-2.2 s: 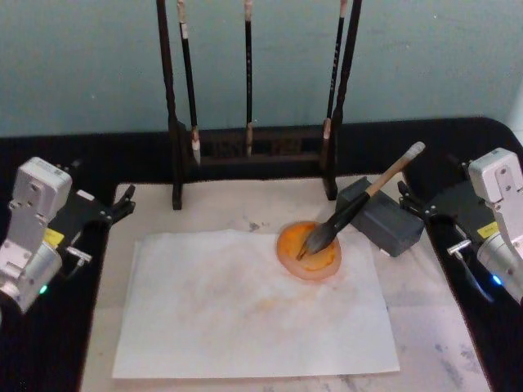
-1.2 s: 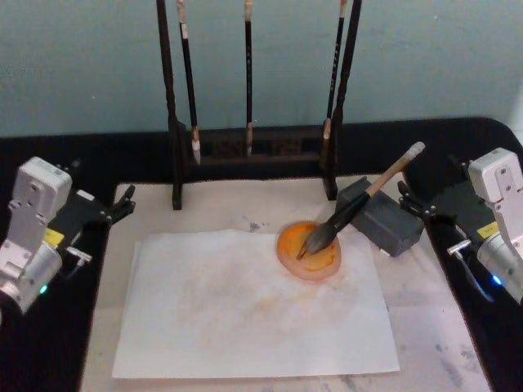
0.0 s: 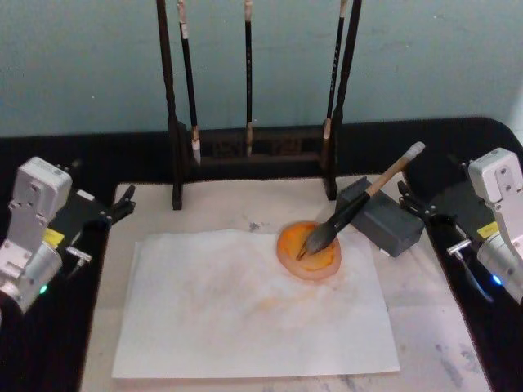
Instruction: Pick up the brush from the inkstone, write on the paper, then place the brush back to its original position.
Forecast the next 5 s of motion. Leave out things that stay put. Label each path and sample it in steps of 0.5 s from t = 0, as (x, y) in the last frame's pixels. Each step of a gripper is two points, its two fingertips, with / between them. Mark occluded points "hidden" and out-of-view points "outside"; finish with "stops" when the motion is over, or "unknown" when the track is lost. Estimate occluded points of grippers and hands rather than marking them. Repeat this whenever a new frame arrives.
robot's right gripper: (400, 182)/(448, 155) (400, 182)/(447, 154) (399, 178)/(446, 156) (402, 173)/(441, 171) (395, 177)/(426, 187) (392, 168)/(416, 187) (387, 164)/(410, 184) (379, 159)/(401, 178) (375, 153)/(397, 173) stops

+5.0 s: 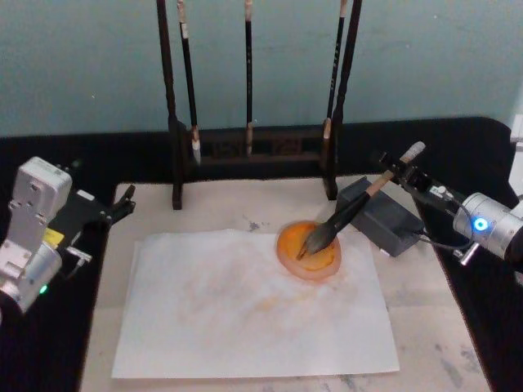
large calligraphy brush with wooden handle: (357, 203) (357, 202) (357, 201) (357, 200) (360, 194) (360, 178) (352, 162) (341, 148) (315, 148) (278, 154) (242, 166)
robot's right gripper: (375, 152)/(396, 171) (376, 153)/(393, 169) (382, 158)/(389, 165) (384, 160)/(388, 164) (385, 158)/(389, 162) (386, 134)/(390, 137) (371, 116)/(376, 117) (350, 104)/(357, 102) (315, 107)/(322, 102) (271, 111)/(278, 104) (234, 127)/(240, 119)

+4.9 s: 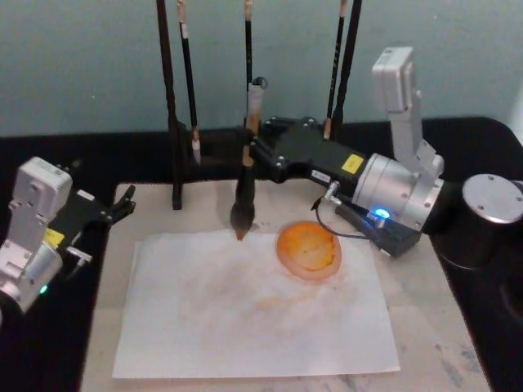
large calligraphy brush with wooden handle: (248, 163) (220, 174) (193, 185) (188, 194) (190, 199) (199, 200) (208, 201) (219, 199) (229, 197) (240, 176) (251, 150)
robot's right gripper: (239, 125)/(246, 117) (206, 133)/(212, 126) (178, 149)/(184, 141) (169, 160)/(175, 152) (172, 165)/(178, 157) (180, 172)/(186, 163) (193, 168)/(198, 159) (204, 168)/(210, 160) (216, 162)/(222, 154) (218, 152)/(224, 144) (244, 113)/(250, 106)

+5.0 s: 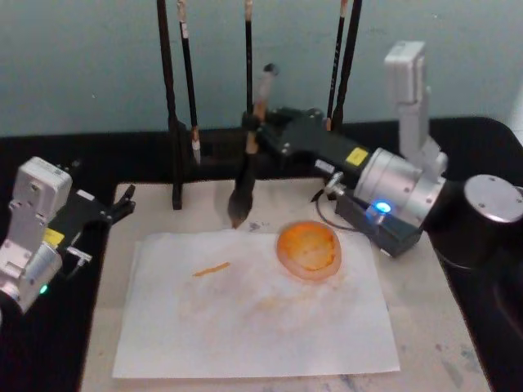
large calligraphy brush with wooden handle: (251, 150) (297, 137) (327, 138) (344, 150) (355, 160) (357, 167) (355, 174) (352, 180) (352, 183) (352, 185) (354, 187)
robot's right gripper: (244, 113)/(250, 106) (302, 88)/(309, 84) (341, 93)/(347, 93) (364, 105)/(368, 106) (377, 115)/(382, 117) (377, 125)/(381, 127) (376, 133)/(380, 136) (375, 137)/(379, 141) (376, 139)/(380, 143) (376, 143)/(380, 147) (377, 144)/(380, 148)

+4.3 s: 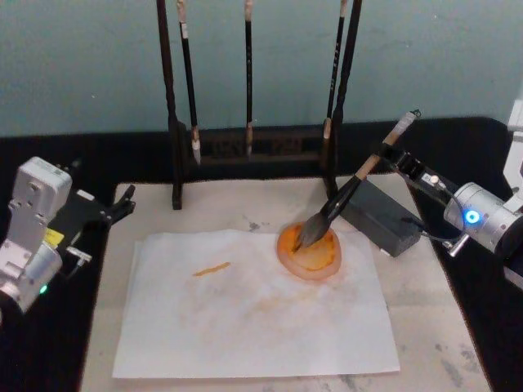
large calligraphy brush with wooden handle: (351, 185) (353, 186) (355, 188) (356, 190) (355, 194) (355, 196) (355, 198) (356, 200) stops
robot's right gripper: (376, 142)/(380, 146) (376, 143)/(380, 147) (381, 146)/(385, 149) (383, 151)/(387, 155) (385, 155)/(389, 159) (386, 160)/(390, 164) (386, 161)/(390, 165) (381, 155)/(392, 168) (377, 151)/(397, 173) (377, 151)/(397, 173) (384, 159)/(403, 181)

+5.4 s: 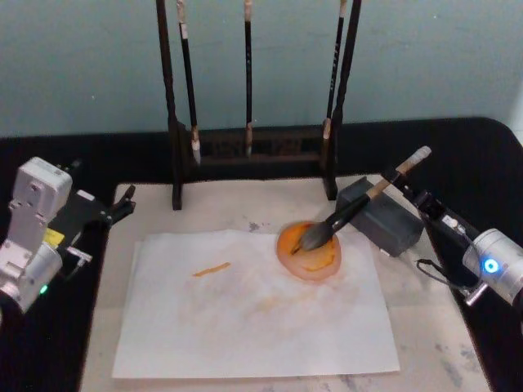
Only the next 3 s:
robot's right gripper: (389, 169)/(412, 188) (366, 172)/(406, 168) (349, 183)/(396, 165) stops

